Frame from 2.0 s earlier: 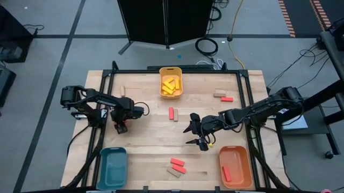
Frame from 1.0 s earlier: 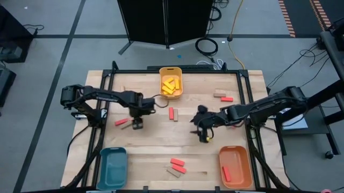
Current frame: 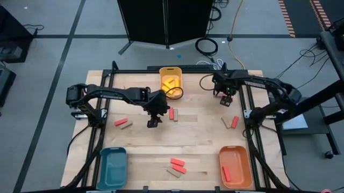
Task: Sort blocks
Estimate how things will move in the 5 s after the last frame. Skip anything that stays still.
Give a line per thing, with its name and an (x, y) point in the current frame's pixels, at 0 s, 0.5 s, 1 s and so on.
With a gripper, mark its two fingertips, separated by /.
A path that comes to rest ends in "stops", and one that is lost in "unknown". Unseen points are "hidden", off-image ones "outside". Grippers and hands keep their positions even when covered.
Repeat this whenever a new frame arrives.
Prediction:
red block: (227, 99) (227, 99) (229, 100) (230, 100) hidden (222, 143) (228, 154) (233, 163) hidden hidden (234, 164)
robot's left gripper: (162, 115)/(161, 121) (150, 108)/(150, 115) (148, 98)/(148, 106) (148, 99)/(148, 107) (149, 100)/(149, 107) (149, 95)/(150, 103) (149, 93)/(151, 100) stops
robot's right gripper: (227, 99)/(230, 92) (227, 102)/(229, 95) (228, 103)/(228, 100) (232, 103)/(232, 101) (217, 107)/(217, 106) (218, 138)/(219, 136) (230, 163)/(231, 162) (235, 167)/(237, 166) (234, 169)/(240, 166) (231, 173)/(236, 169) (218, 167)/(222, 163)

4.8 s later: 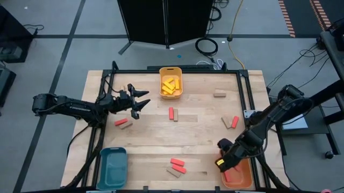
red block: (177, 162) (177, 162) (177, 162) (177, 162) (177, 162) (177, 162) (177, 162) (177, 162) (177, 161) (182, 154) (201, 151)
robot's left gripper: (149, 93)/(150, 100) (149, 93)/(150, 100) (149, 94)/(150, 101) (150, 96)/(150, 104) (153, 108)/(153, 115) (153, 119)/(151, 126) stops
robot's right gripper: (223, 168)/(228, 164) (208, 163)/(211, 158) (184, 164)/(183, 157) (173, 163)/(172, 156) (172, 161)/(172, 154) (174, 164)/(175, 157) (176, 164)/(177, 156) (179, 164)/(181, 157) (180, 161)/(181, 159) (181, 156)/(182, 153) (201, 153)/(202, 151)

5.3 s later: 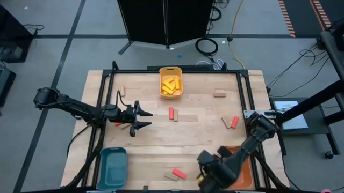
red block: (219, 158) hidden hidden hidden hidden hidden (237, 165) stops
robot's right gripper: (209, 163)/(211, 161) (230, 170)/(232, 169) (236, 161)/(239, 160) (239, 164)/(243, 162) (237, 165)/(244, 162) (225, 154)/(232, 151) (212, 131)/(219, 129) (224, 119)/(230, 118) (226, 120)/(233, 121) (228, 121)/(234, 123) (236, 115)/(242, 117)

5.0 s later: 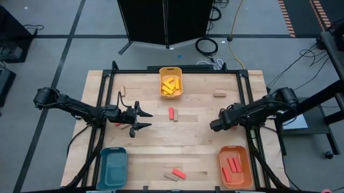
red block: (235, 122) hidden hidden (217, 119) (216, 119) (216, 119) (216, 120) (220, 116) (203, 121) (198, 142) hidden
robot's right gripper: (236, 115)/(242, 117) (237, 119)/(242, 121) (226, 117)/(231, 119) (216, 112)/(222, 113) (216, 110)/(222, 110) (212, 113)/(218, 113) (215, 115)/(217, 115) (219, 110)/(221, 110) (201, 111)/(202, 111) (191, 136)/(192, 136) (208, 150)/(210, 149)

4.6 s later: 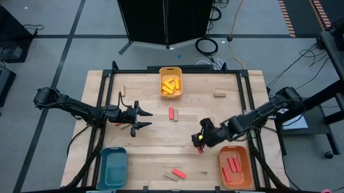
red block: (198, 147) hidden hidden hidden hidden (228, 168) stops
robot's right gripper: (193, 140)/(194, 140) (212, 151)/(215, 151) (229, 160)/(232, 159) (228, 160)/(233, 159) (227, 160)/(234, 158) (207, 141)/(213, 139) (172, 114)/(178, 111) (165, 109)/(170, 106) (166, 107)/(172, 104) (167, 110)/(172, 107) (169, 112)/(174, 110)

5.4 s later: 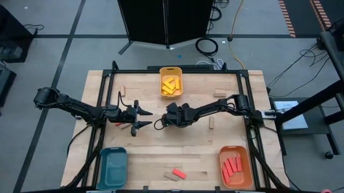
robot's left gripper: (153, 115)/(152, 122) (153, 115)/(152, 122) (151, 114)/(152, 121) (145, 100)/(147, 107) (146, 104)/(147, 111) (145, 105)/(147, 112) (146, 105)/(147, 112) (146, 107)/(147, 113) (146, 107)/(147, 114) (146, 105)/(147, 111) (149, 110)/(150, 116)
robot's right gripper: (169, 112)/(174, 109) (160, 120)/(162, 114) (168, 124)/(164, 119) (172, 121)/(167, 117) (176, 121)/(171, 118) (169, 116)/(168, 115) (180, 113)/(180, 112) (189, 131)/(189, 130) (197, 149)/(198, 147) (214, 162)/(215, 161) (238, 167)/(240, 166)

